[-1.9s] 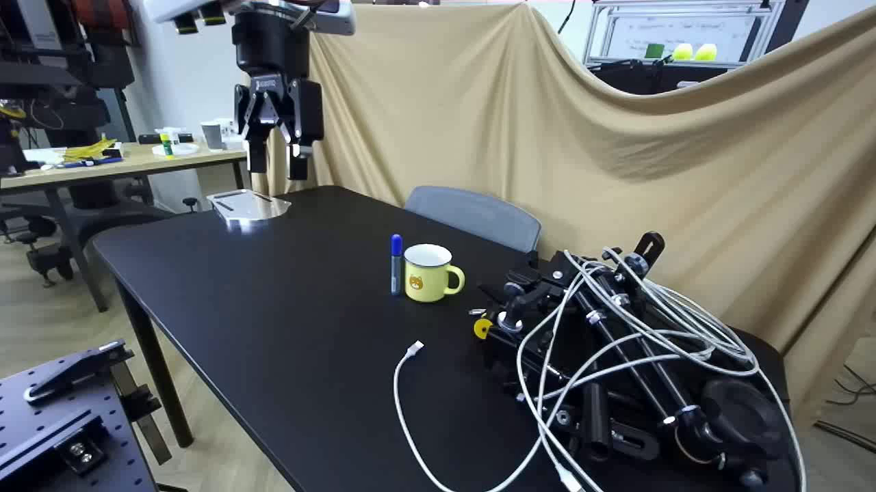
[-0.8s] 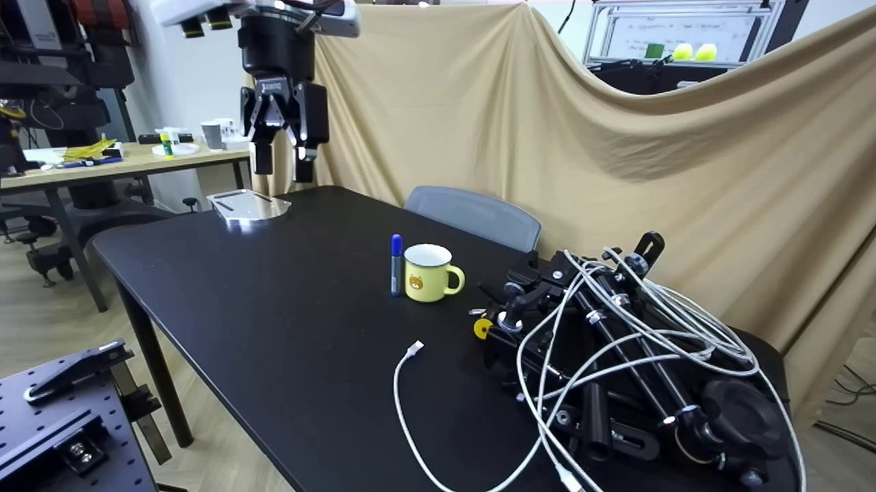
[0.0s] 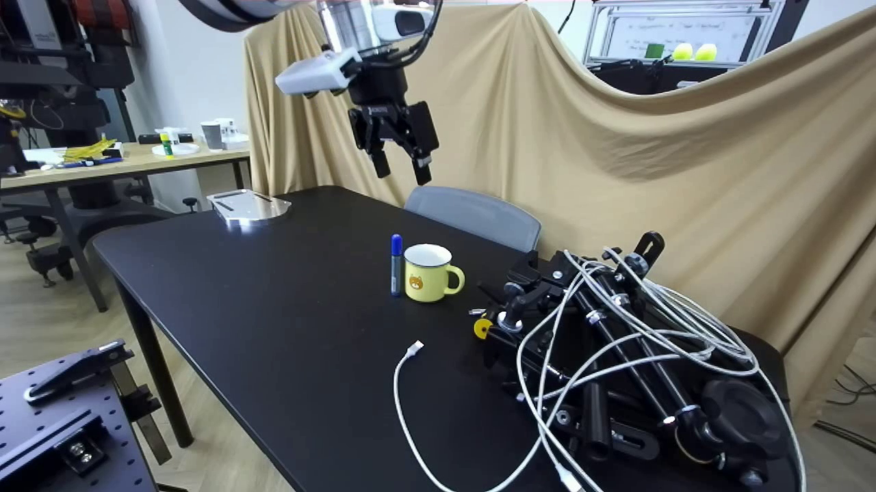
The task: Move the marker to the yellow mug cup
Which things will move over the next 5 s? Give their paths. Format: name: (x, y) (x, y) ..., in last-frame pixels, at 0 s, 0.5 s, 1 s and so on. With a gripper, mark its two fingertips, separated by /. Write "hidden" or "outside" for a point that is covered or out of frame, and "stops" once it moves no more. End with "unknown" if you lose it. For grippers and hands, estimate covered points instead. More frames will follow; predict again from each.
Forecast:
gripper: (424, 180)/(387, 175) (432, 207)/(397, 197) (409, 221)/(377, 209) (406, 232)/(375, 218) (404, 242)/(378, 229) (400, 244)/(390, 239) (396, 240)/(396, 239) (389, 221)/(389, 221) (387, 217)/(387, 217) (387, 219)/(386, 219) (400, 221)/(380, 215)

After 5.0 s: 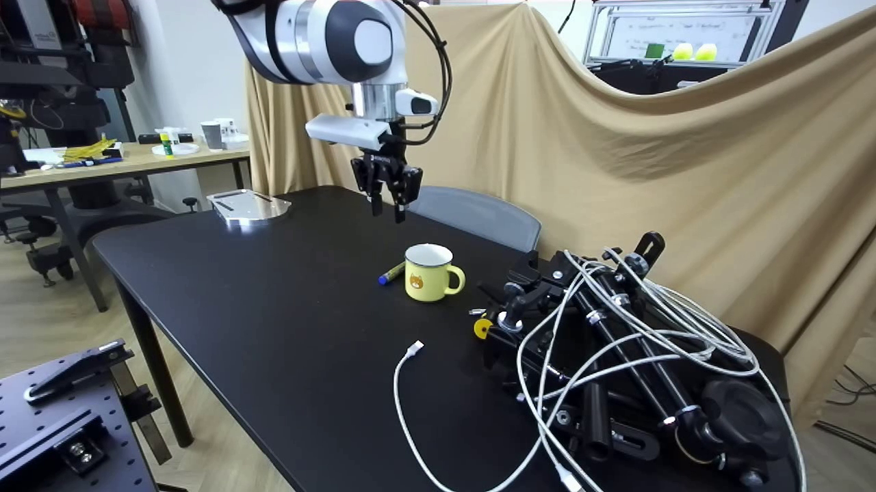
gripper: (400, 221)/(380, 215) (417, 211)/(383, 199) (404, 231)/(371, 218) (402, 236)/(370, 224) (401, 244)/(366, 233) (404, 251)/(371, 241) (397, 250)/(365, 241) (397, 254)/(366, 246) (396, 265)/(365, 256) (395, 267)/(362, 260) (389, 270)/(348, 268)

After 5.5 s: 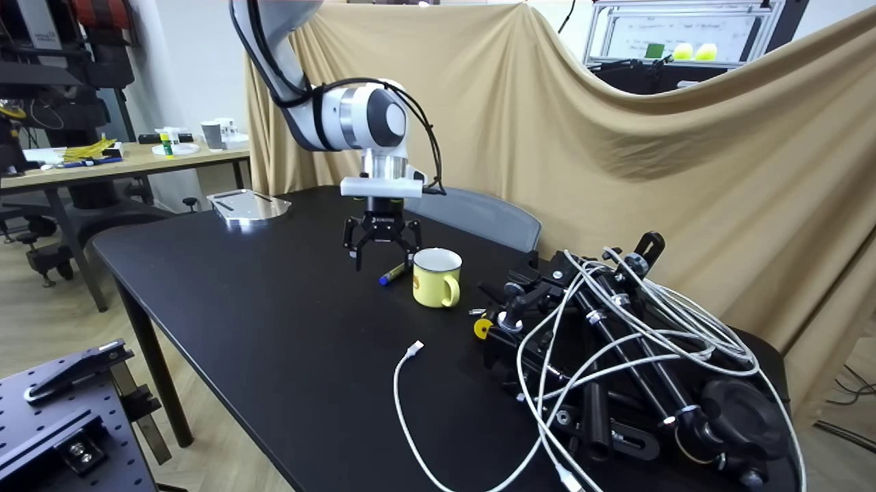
blue-capped marker: (397, 271) (397, 271) (397, 271) (397, 271) (396, 269) (396, 255) (396, 238) (403, 217) (430, 204) (446, 209) (459, 206)
gripper: (405, 272)/(361, 271) (409, 270)/(369, 264) (406, 264)/(375, 252) (416, 264)/(391, 252) (411, 268)/(397, 261) (408, 266)/(403, 263) (408, 248)/(403, 246) (416, 212)/(410, 211) (450, 193)/(443, 193) (462, 204)/(455, 205) (478, 191)/(473, 192)

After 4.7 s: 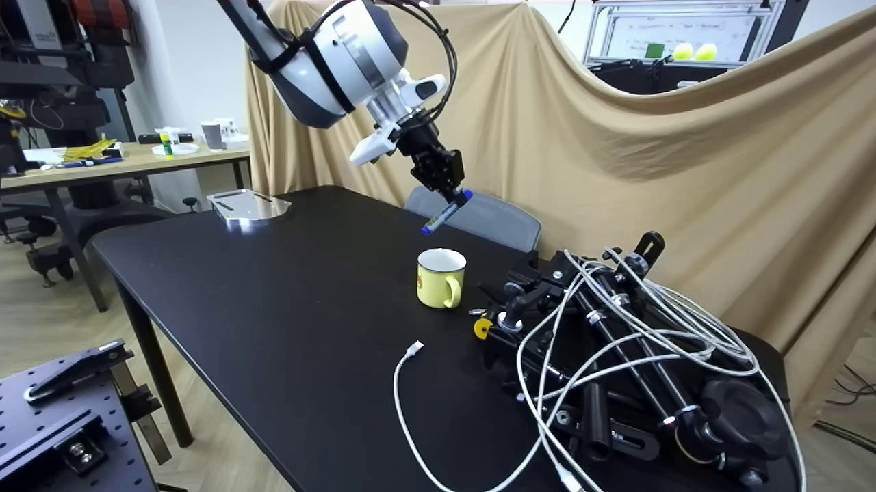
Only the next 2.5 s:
blue-capped marker: (446, 213) (469, 199) (461, 214) (461, 228) (461, 235) (460, 244)
gripper: (463, 203)/(457, 204) (483, 184)/(478, 186) (472, 200)/(469, 202) (473, 215)/(470, 217) (472, 222)/(470, 223) (472, 229)/(470, 230)

